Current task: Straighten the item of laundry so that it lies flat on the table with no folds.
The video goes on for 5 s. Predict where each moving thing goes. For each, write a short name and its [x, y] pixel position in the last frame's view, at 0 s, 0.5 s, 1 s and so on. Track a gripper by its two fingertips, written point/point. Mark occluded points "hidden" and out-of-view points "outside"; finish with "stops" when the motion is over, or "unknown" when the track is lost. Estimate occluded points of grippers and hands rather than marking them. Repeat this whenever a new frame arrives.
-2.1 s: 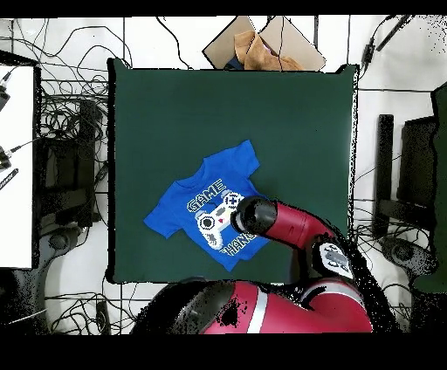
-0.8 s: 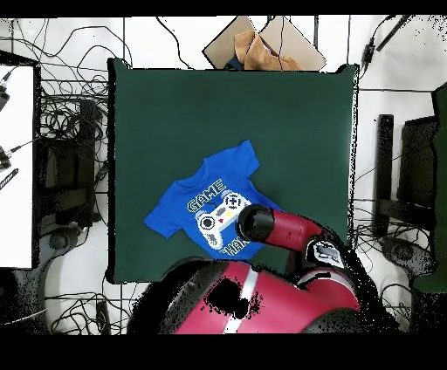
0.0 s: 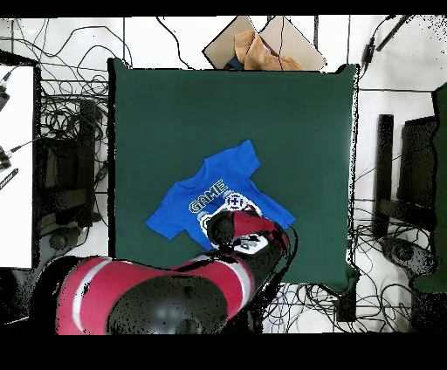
blue printed T-shirt: [221, 206] [246, 206] [277, 202] [287, 200] [288, 200] [285, 199] stops
gripper: [266, 221]/[266, 221] [294, 213]/[294, 213] [323, 204]/[323, 204] [330, 204]/[330, 204] [319, 212]/[319, 212] [301, 211]/[301, 211] [287, 206]/[287, 206] [282, 207]/[282, 207] [282, 207]/[282, 207] [282, 206]/[282, 206] [281, 200]/[281, 200]

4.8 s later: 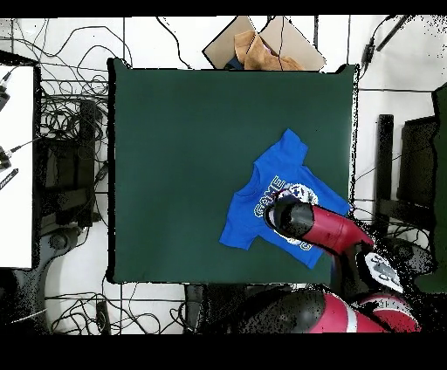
gripper: [283, 205]/[283, 205] [278, 196]/[278, 196] [260, 190]/[260, 190] [259, 188]/[259, 188] [259, 188]/[259, 188] [258, 187]/[258, 187] [257, 186]/[257, 186] stops

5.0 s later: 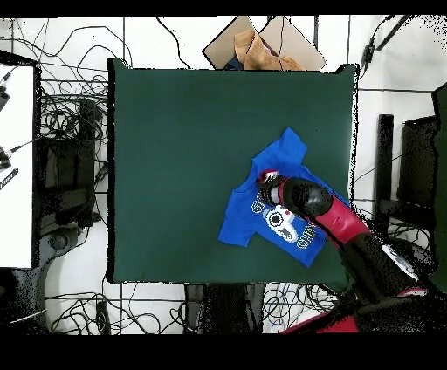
blue printed T-shirt: [281, 198] [267, 185] [233, 152] [217, 142] [210, 139] [212, 149] [221, 150] [227, 151] [226, 151] [224, 154] [223, 156]
gripper: [254, 183]/[254, 183] [235, 163]/[235, 163] [200, 131]/[200, 131] [183, 126]/[183, 126] [175, 138]/[175, 138] [201, 167]/[201, 167] [234, 158]/[234, 158] [243, 147]/[243, 147] [224, 143]/[224, 143] [216, 153]/[216, 153] [258, 164]/[258, 164]

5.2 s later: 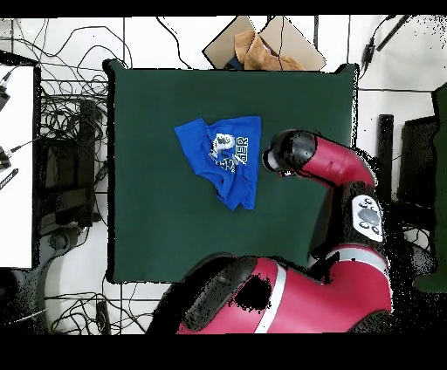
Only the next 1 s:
gripper: [285, 163]/[285, 163] [314, 160]/[314, 160] [335, 163]/[335, 163]

